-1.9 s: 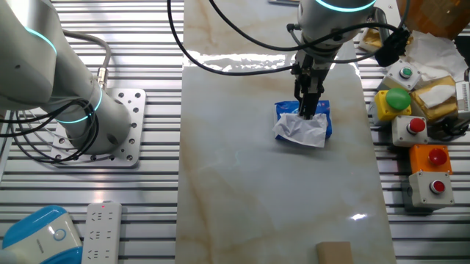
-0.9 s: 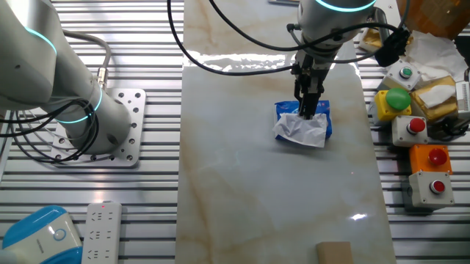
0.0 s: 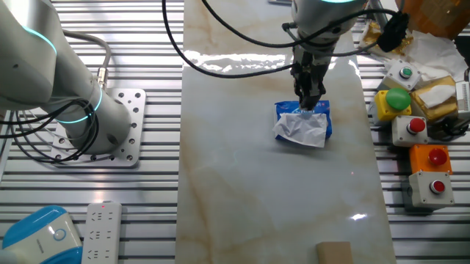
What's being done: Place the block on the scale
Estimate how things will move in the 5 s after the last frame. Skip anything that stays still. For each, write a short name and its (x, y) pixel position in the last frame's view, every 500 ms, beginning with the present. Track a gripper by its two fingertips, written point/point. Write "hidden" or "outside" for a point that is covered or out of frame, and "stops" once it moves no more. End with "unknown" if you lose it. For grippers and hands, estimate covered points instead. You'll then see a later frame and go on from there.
gripper: (298, 83)/(305, 109) (301, 95)/(302, 100) (304, 96)/(304, 96) (305, 95)/(305, 95) (305, 95)/(305, 95) (306, 98)/(306, 98) (320, 125)/(320, 125) (333, 161)/(333, 161) (348, 188)/(348, 188) (349, 191)/(349, 191) (350, 192)/(350, 192)

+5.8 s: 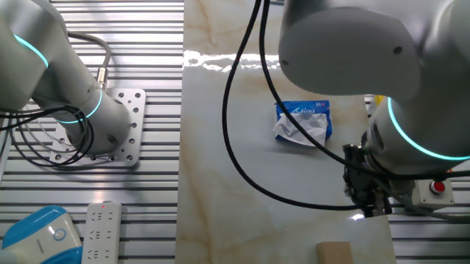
gripper: (350, 192)/(350, 192) (349, 192)/(349, 192) (348, 191)/(348, 191) (349, 192)/(349, 192) (349, 192)/(349, 192) (346, 193)/(346, 193) (332, 215)/(332, 215) (330, 241)/(330, 241) (323, 246)/(323, 246) (327, 257)/(327, 257) (329, 257)/(329, 257)

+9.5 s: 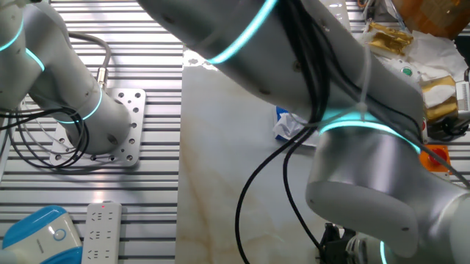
gripper: (320, 258)/(320, 258) (318, 258)/(318, 258) (319, 258)/(319, 258) (321, 259)/(321, 259) (325, 260)/(325, 260) (324, 258)/(325, 261) (324, 251)/outside (328, 244)/outside (333, 239)/outside (335, 239)/outside (336, 240)/outside

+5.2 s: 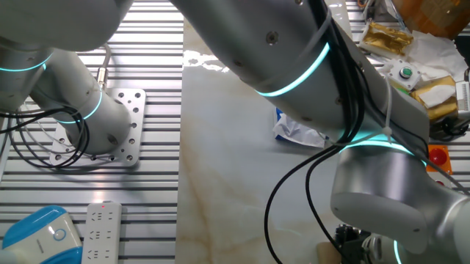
wooden block: (335, 257) (335, 256) (336, 256) (337, 252) (337, 248) (337, 245) (335, 240) (332, 225) stops
gripper: (336, 241)/outside (336, 245)/outside (336, 244)/outside (337, 240)/outside (339, 233)/(339, 261) (339, 231)/(339, 259) (336, 227)/(336, 255) (334, 209)/(334, 237) stops

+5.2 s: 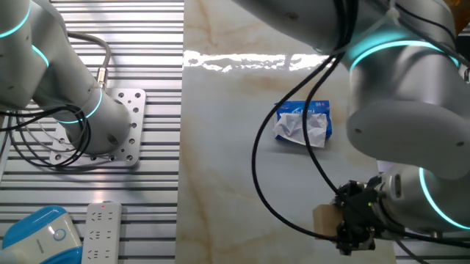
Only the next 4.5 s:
wooden block: (331, 222) (330, 222) (330, 223) (330, 223) (330, 222) (331, 222) (333, 222) (339, 211) (350, 186) (358, 166)
gripper: (334, 208)/(334, 237) (332, 208)/(336, 237) (330, 209)/(339, 237) (329, 209)/(339, 237) (329, 209)/(339, 237) (330, 209)/(339, 237) (331, 208)/(339, 237) (333, 207)/(341, 236) (344, 194)/(352, 223) (358, 148)/(366, 174)

